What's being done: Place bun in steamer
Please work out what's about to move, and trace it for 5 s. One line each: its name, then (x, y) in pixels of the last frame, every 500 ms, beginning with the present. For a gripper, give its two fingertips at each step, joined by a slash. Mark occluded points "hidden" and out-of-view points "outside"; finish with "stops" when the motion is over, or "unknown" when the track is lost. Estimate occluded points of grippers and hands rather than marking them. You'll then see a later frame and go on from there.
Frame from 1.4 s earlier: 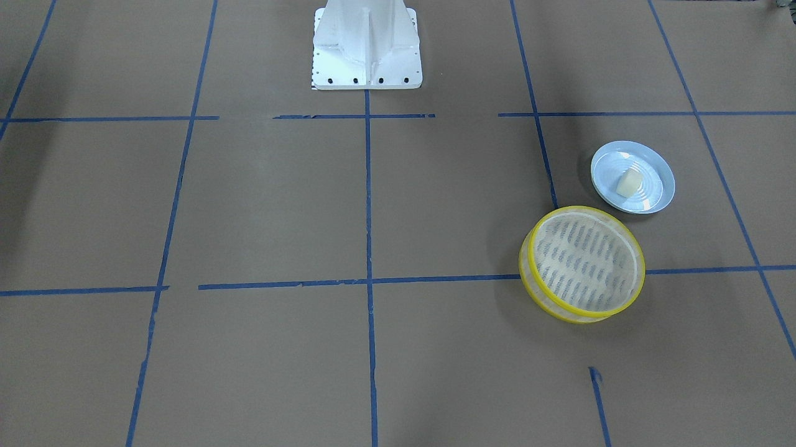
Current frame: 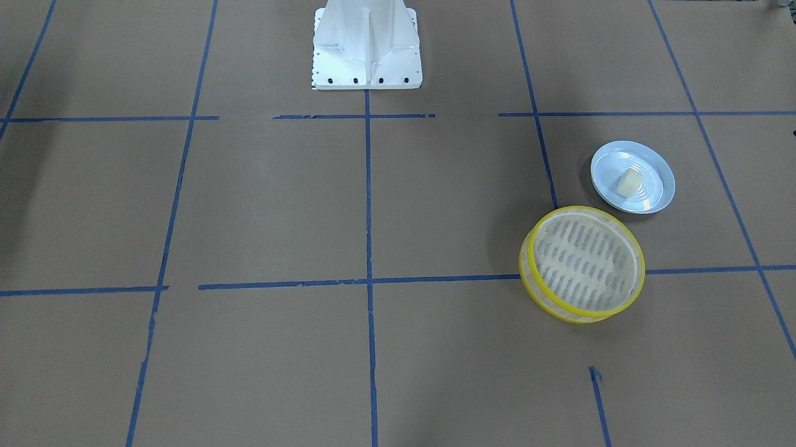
robot's left gripper: outside (786, 136)/(739, 133) (715, 137)/(670, 136) (674, 151)/(635, 150) (656, 164)/(617, 164) (650, 177)/(611, 177) (652, 183)/(614, 182) (650, 183)/(613, 182) (640, 185)/(618, 185) (631, 185)/(624, 185) (632, 175)/(624, 174)

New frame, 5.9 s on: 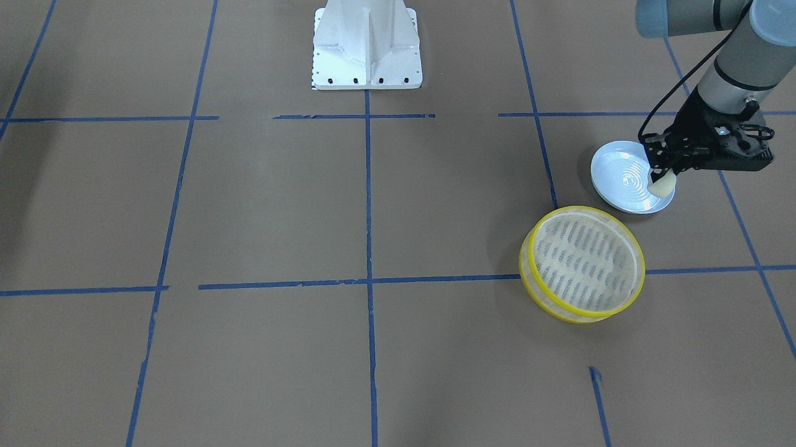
small white bun: (663, 184) (634, 210) (604, 237) (595, 247) (586, 257) (582, 256) stops
robot's left gripper: (665, 180)/(656, 180) (640, 207)/(630, 207) (608, 234)/(599, 233) (596, 249)/(587, 248) (590, 254)/(581, 253) (593, 255)/(574, 252) (608, 250)/(562, 242) (656, 217)/(605, 207) (766, 188)/(710, 177) outside outside

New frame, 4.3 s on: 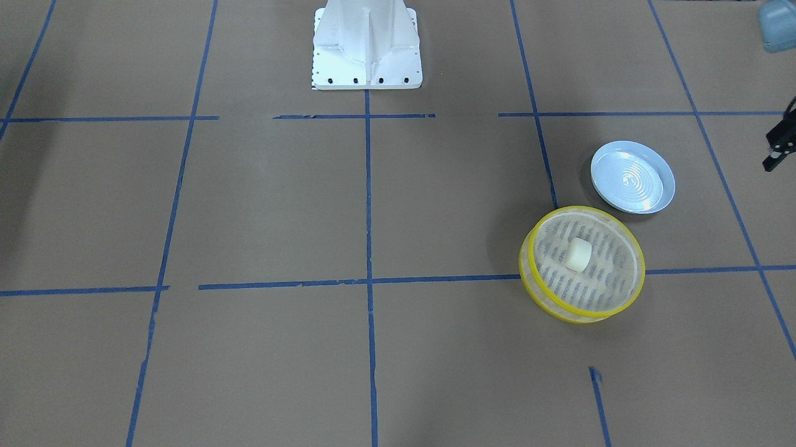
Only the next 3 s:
robot's left gripper: outside/(771, 167) outside outside outside stops

